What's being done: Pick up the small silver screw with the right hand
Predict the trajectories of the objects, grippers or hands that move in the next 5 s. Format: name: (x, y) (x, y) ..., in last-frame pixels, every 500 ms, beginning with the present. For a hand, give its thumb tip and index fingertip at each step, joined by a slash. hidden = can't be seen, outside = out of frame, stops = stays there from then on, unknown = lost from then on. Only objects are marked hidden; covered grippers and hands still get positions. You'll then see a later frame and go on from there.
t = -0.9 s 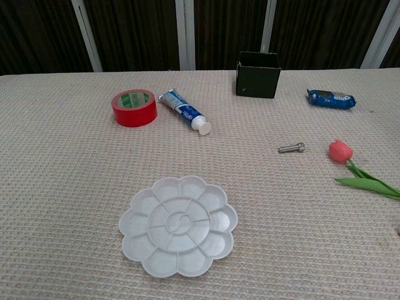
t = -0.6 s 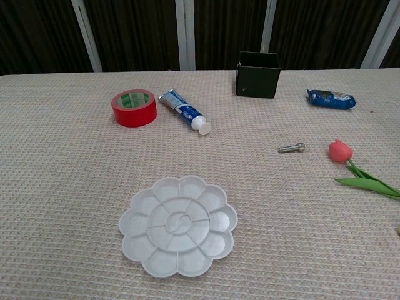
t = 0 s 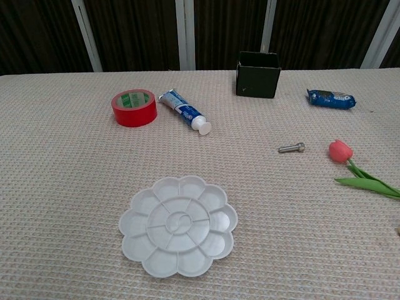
right robot hand: outside outside (367, 136)/(339, 97) (324, 134)/(309, 111) (302, 142)/(292, 127) (295, 150)/(287, 137) (290, 154)/(285, 144) (287, 156)/(284, 147) (284, 156)/(282, 148) (281, 149)/(280, 140) (285, 142)/(285, 133)

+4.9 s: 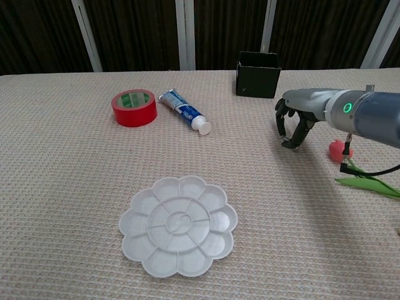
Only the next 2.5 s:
small silver screw: (291, 142) (296, 135) (297, 133) (296, 135) stops
right robot hand: (283, 144)/(283, 135) (293, 134)/(294, 127) (296, 132)/(297, 125) (296, 134)/(297, 127) (296, 133)/(292, 126) (305, 126)/(290, 103)

